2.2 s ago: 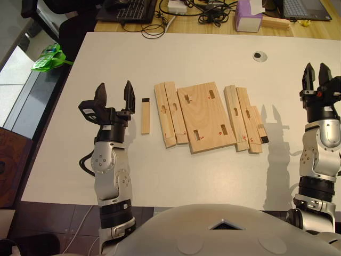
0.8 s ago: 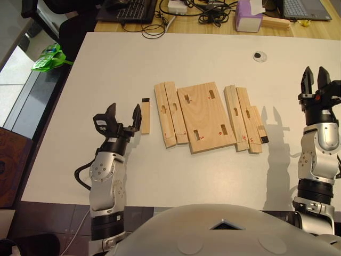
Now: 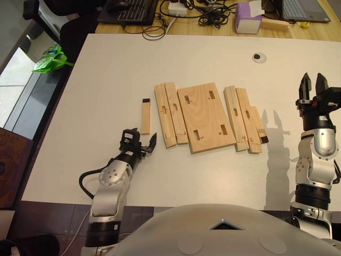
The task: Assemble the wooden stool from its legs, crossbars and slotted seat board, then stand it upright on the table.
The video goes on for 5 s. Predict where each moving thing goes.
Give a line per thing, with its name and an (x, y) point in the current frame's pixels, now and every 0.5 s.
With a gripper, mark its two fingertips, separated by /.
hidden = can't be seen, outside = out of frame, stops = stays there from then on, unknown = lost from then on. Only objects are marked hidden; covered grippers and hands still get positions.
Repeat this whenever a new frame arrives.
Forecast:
short wooden crossbar with black tip: (145, 116) (149, 116) (135, 105) (135, 69) (156, 32) (186, 38) (195, 34) (204, 29) (239, 38) (274, 46) (300, 56)
left gripper: (136, 128)/(156, 133) (138, 126)/(153, 128) (127, 117)/(138, 117) (126, 86)/(138, 86) (143, 53)/(157, 56) (171, 57)/(183, 61) (178, 52)/(191, 56) (186, 47)/(199, 51) (170, 49)/(187, 52) (154, 52)/(175, 53) (140, 54)/(164, 53)
right gripper: (306, 73)/(319, 73) (304, 70)/(317, 70) (305, 61)/(318, 61) (280, 53)/(297, 40) (243, 47)/(263, 16) (228, 40)/(242, 10) (209, 39)/(217, 22) (190, 38)/(193, 35) (231, 38)/(235, 37) (271, 39)/(277, 39) (303, 42)/(309, 44)

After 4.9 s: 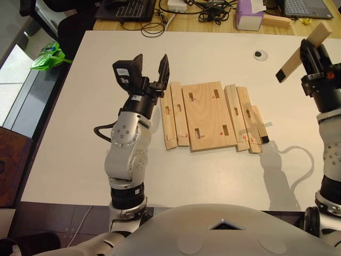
short wooden crossbar with black tip: (303, 53) (290, 68) (279, 87) (264, 98) (270, 97) (267, 99) (269, 97) (270, 95) (269, 93) (266, 94) (263, 101)
left gripper: (142, 54)/(166, 54) (136, 54)/(160, 51) (138, 52)/(161, 50) (137, 52)/(160, 49) (136, 53)/(160, 50) (136, 53)/(159, 50) (137, 54)/(160, 51) (137, 54)/(160, 51) (138, 54)/(161, 52) (139, 54)/(162, 52) (142, 54)/(165, 53)
right gripper: (304, 39)/(311, 41) (297, 53)/(300, 57) (282, 76)/(285, 81) (267, 87)/(272, 90) (274, 86)/(280, 89) (270, 89)/(276, 91) (271, 87)/(277, 89) (271, 85)/(278, 87) (270, 83)/(277, 85) (267, 84)/(273, 86) (262, 92)/(268, 93)

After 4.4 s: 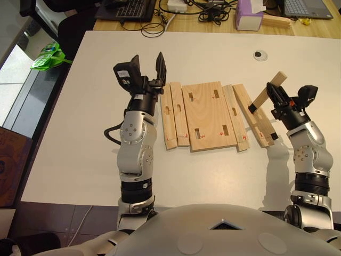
short wooden crossbar with black tip: (267, 93) (263, 99) (260, 106) (255, 109) (252, 102) (254, 100) (255, 101) (255, 101) (254, 98) stops
wooden leg marked 3: (253, 116) (252, 119) (251, 123) (247, 124) (242, 118) (242, 117) stops
left gripper: (138, 54)/(161, 52) (141, 54)/(164, 53) (144, 53)/(167, 54) (148, 45)/(171, 50) (151, 47)/(173, 52) (151, 57)/(172, 61) (151, 63)/(172, 67) (152, 67)/(173, 70) (152, 68)/(173, 71) (151, 68)/(172, 71) (147, 72)/(168, 75)
right gripper: (268, 82)/(274, 84) (263, 90)/(269, 91) (258, 99)/(265, 98) (253, 102)/(260, 101) (247, 98)/(257, 99) (250, 79)/(267, 78) (275, 18)/(301, 17) (265, 41)/(286, 41) (274, 10)/(300, 10) (255, 42)/(275, 41) (252, 90)/(267, 86)

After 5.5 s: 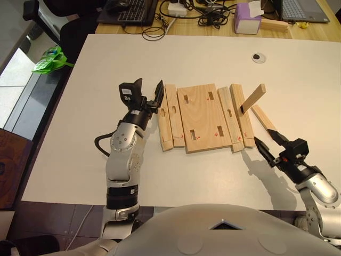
short wooden crossbar with black tip: (253, 99) (254, 99) (253, 97) (257, 93) (256, 82) (238, 72) (217, 72) (211, 77) (211, 84) (209, 83) (193, 76)
wooden leg marked 3: (242, 115) (243, 115) (243, 115) (248, 109) (243, 97) (224, 85) (206, 84) (199, 86) (197, 84) (189, 79) (163, 73)
left gripper: (142, 78)/(162, 80) (143, 72)/(164, 75) (145, 73)/(165, 75) (145, 71)/(165, 73) (156, 70)/(175, 72) (181, 72)/(192, 72) (191, 72)/(194, 69) (186, 64)/(190, 60) (188, 59)/(192, 55) (177, 56)/(185, 52) (144, 51)/(157, 47)
right gripper: (254, 137)/(267, 129) (248, 110)/(264, 106) (243, 101)/(254, 101) (249, 97)/(257, 97) (246, 86)/(255, 85) (227, 76)/(237, 76) (207, 77)/(218, 77) (201, 80)/(213, 81) (196, 85)/(213, 86) (205, 93)/(230, 89) (234, 105)/(264, 91)

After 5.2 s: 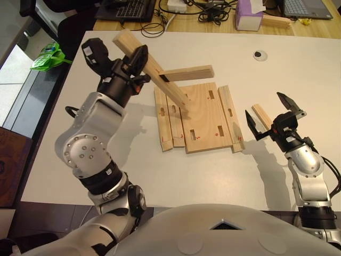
short wooden crossbar with black tip: (186, 74) (194, 98) (187, 51) (187, 42) (187, 66) (190, 83) (196, 81) (201, 80) (205, 80) (209, 79) (210, 80)
slotted wooden seat board: (204, 117) (204, 117) (204, 117) (201, 107) (199, 97) (200, 95) (201, 96) (203, 97) (205, 98) stops
wooden leg marked 3: (153, 70) (161, 87) (146, 44) (146, 38) (150, 58) (157, 73) (165, 73) (170, 73) (175, 72) (179, 71) (179, 71)
left gripper: (131, 49)/(147, 45) (147, 63)/(161, 62) (124, 14)/(141, 11) (122, 7)/(139, 3) (132, 31)/(148, 29) (143, 48)/(157, 48) (150, 47)/(164, 47) (157, 46)/(170, 45) (162, 44)/(176, 43) (168, 41)/(181, 40) (169, 41)/(182, 40)
right gripper: (246, 110)/(277, 92) (240, 111)/(269, 93) (207, 142)/(221, 116) (203, 140)/(209, 112) (205, 119)/(220, 91) (218, 108)/(241, 82) (231, 106)/(256, 81) (234, 106)/(259, 82) (230, 108)/(254, 84) (225, 109)/(249, 86) (223, 110)/(246, 86)

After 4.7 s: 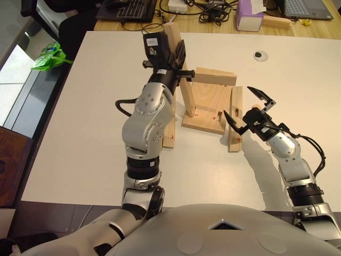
short wooden crossbar with black tip: (211, 79) (209, 80) (207, 81) (200, 87) (199, 88) (202, 85) (204, 83) stops
slotted wooden seat board: (209, 100) (207, 99) (204, 99) (198, 98) (197, 95) (201, 93) (204, 92) stops
wooden leg marked 3: (181, 71) (179, 71) (177, 71) (168, 79) (168, 79) (171, 76) (174, 73) (176, 72) stops
left gripper: (170, 41)/(183, 39) (168, 42)/(181, 41) (166, 43)/(179, 43) (156, 56)/(169, 54) (157, 59)/(170, 57) (160, 56)/(173, 54) (163, 52)/(176, 50) (165, 50)/(178, 49) stops
right gripper: (224, 110)/(247, 86) (223, 110)/(246, 86) (223, 111)/(245, 86) (225, 111)/(246, 86) (228, 111)/(248, 85) (227, 111)/(247, 85) (226, 111)/(246, 85) (225, 112)/(245, 86) (224, 113)/(244, 87) (224, 114)/(243, 88) (216, 101)/(234, 83)

